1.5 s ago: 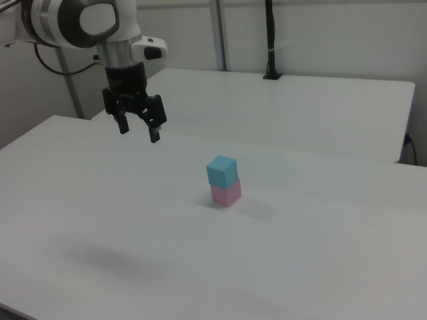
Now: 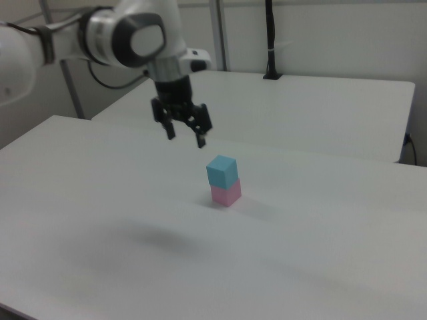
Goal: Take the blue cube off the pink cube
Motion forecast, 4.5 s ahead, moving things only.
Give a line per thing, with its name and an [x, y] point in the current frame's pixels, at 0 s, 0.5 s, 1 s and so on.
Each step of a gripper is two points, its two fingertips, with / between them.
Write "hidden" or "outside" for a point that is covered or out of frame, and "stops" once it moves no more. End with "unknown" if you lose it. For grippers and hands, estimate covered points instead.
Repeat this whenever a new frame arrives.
blue cube: [222, 172] [222, 172] [222, 172] [226, 180] [234, 193] [241, 206] [250, 229] [260, 257] [262, 262] [262, 263]
gripper: [201, 146]/[173, 139] [232, 159]/[205, 153] [233, 166]/[209, 160] [232, 168]/[211, 163] [232, 156]/[217, 153] [240, 175]/[221, 173] [265, 228]/[246, 226] [271, 248]/[252, 247] [274, 252]/[240, 246] [223, 171]/[190, 164]

